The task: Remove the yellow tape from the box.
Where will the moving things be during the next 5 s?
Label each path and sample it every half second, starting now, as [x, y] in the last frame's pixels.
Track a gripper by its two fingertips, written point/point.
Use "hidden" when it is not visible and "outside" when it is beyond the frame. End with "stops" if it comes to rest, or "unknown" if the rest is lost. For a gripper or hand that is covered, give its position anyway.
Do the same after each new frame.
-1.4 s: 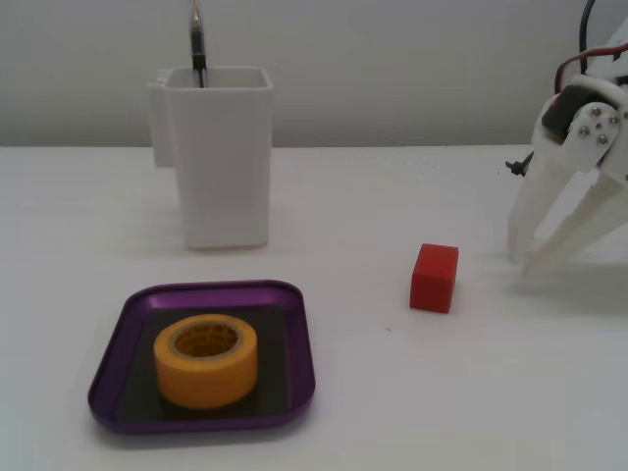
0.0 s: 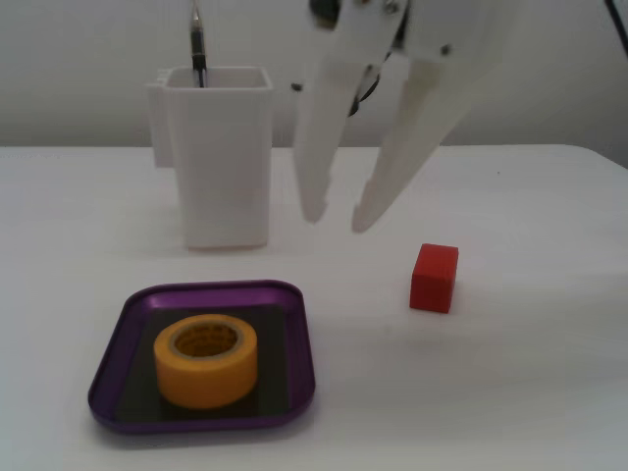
yellow tape roll: [206, 361] [205, 364] [202, 359] [224, 226] [284, 81] [340, 174] [397, 266] [431, 322] stops
white robot gripper: [313, 220]/[357, 232] [242, 314]/[305, 317] [208, 363]/[267, 364] [248, 236]/[284, 247] [307, 100]/[346, 115] [352, 186]/[400, 197] [397, 272]/[454, 280] [428, 269]/[493, 290] [448, 172]/[508, 219] [497, 239]/[529, 266] [523, 276]/[536, 290]

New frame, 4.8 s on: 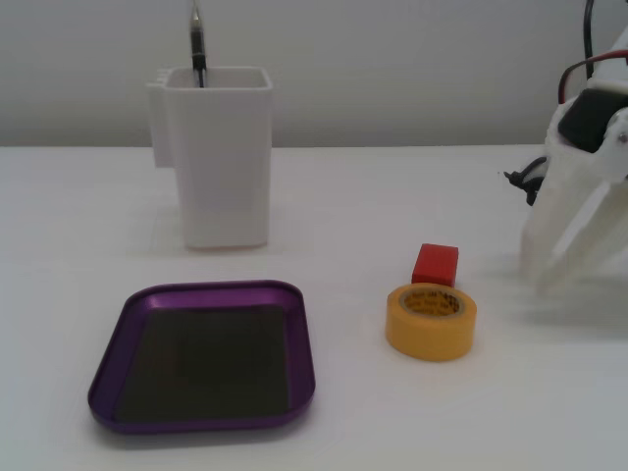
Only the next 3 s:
white robot gripper: [527, 279]/[541, 293] [517, 272]/[530, 286] stops

